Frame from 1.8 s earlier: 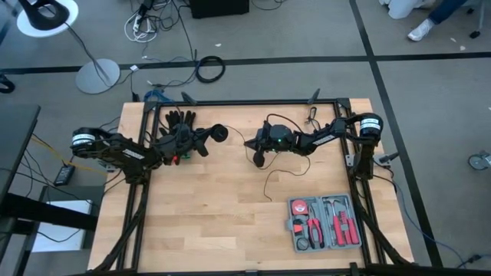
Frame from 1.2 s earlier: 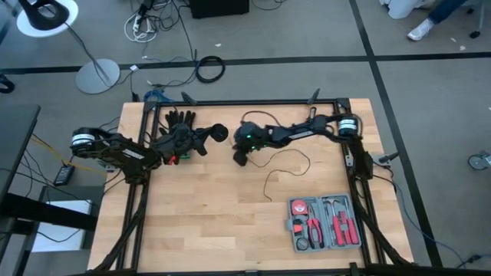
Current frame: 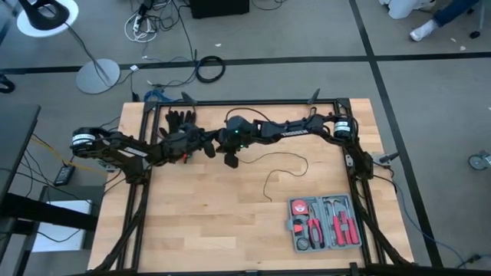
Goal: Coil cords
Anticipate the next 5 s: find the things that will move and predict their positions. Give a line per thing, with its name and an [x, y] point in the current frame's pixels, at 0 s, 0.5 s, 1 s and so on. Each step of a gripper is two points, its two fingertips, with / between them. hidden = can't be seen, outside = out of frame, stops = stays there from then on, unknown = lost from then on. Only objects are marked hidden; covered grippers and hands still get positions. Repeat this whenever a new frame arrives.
robot's right gripper: [216, 151]/[216, 151] [218, 146]/[218, 146] [217, 149]/[217, 149] [219, 154]/[219, 154] [216, 151]/[216, 151] [215, 145]/[215, 145] [219, 141]/[219, 141] [220, 140]/[220, 140] [218, 142]/[218, 142] [220, 140]/[220, 140] [228, 137]/[228, 137]

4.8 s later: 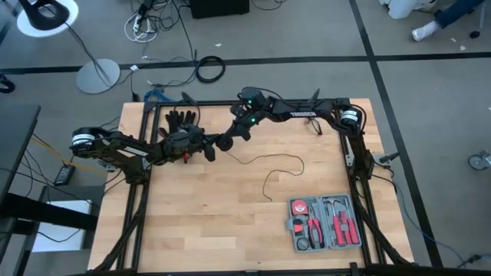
robot's right gripper: [223, 136]/[223, 136] [233, 139]/[233, 139] [241, 141]/[241, 139] [258, 130]/[258, 130] [259, 140]/[259, 140] [239, 143]/[240, 142] [235, 143]/[235, 140] [235, 142]/[235, 142] [235, 141]/[235, 141] [240, 136]/[240, 135] [247, 144]/[247, 142]

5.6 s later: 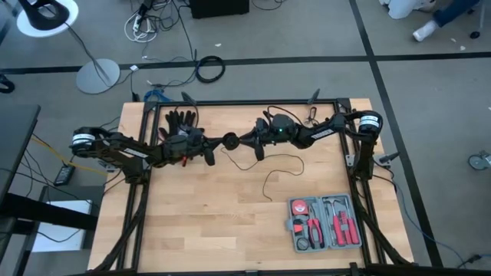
robot's right gripper: [239, 142]/[239, 139] [238, 147]/[238, 145] [238, 148]/[238, 147] [238, 148]/[238, 148] [238, 146]/[238, 145] [251, 141]/[251, 140] [247, 152]/[247, 152] [230, 161]/[232, 157] [231, 161]/[231, 161] [224, 153]/[224, 153] [237, 130]/[237, 130]

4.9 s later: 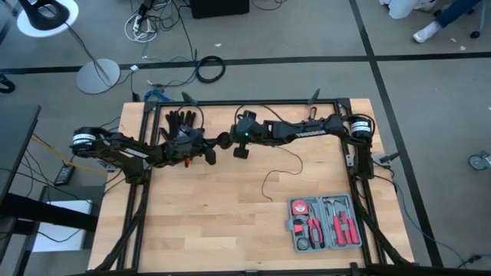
robot's right gripper: [232, 132]/[232, 132] [239, 135]/[239, 135] [231, 151]/[231, 150] [245, 161]/[245, 159] [267, 157]/[268, 155] [245, 152]/[246, 150] [245, 156]/[246, 152] [247, 151]/[248, 147] [247, 150]/[247, 150] [237, 156]/[237, 156] [226, 151]/[226, 151]

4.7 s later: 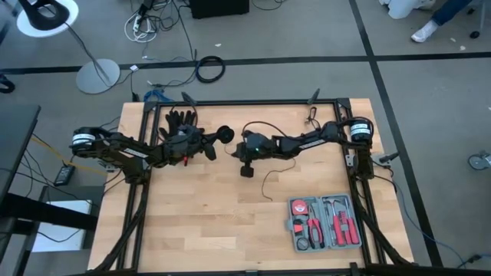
robot's right gripper: [232, 155]/[232, 155] [221, 147]/[221, 147] [226, 131]/[226, 131] [236, 135]/[237, 135] [247, 146]/[247, 144] [255, 152]/[256, 150] [250, 143]/[251, 141] [249, 141]/[249, 139] [252, 140]/[252, 138] [245, 148]/[245, 148] [220, 154]/[220, 154]

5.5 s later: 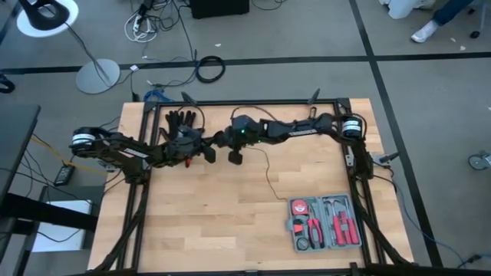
thin dark wire: [262, 160] [263, 161] [264, 162] [264, 163] [265, 163] [265, 163] [265, 163] [264, 163] [264, 163] [257, 167] [246, 166]
robot's right gripper: [222, 144]/[222, 144] [237, 135]/[237, 134] [250, 144]/[251, 142] [269, 145]/[269, 145] [259, 141]/[259, 141] [249, 146]/[250, 144] [249, 145]/[250, 141] [253, 147]/[254, 142] [254, 148]/[255, 146] [245, 151]/[245, 150] [221, 153]/[221, 153]

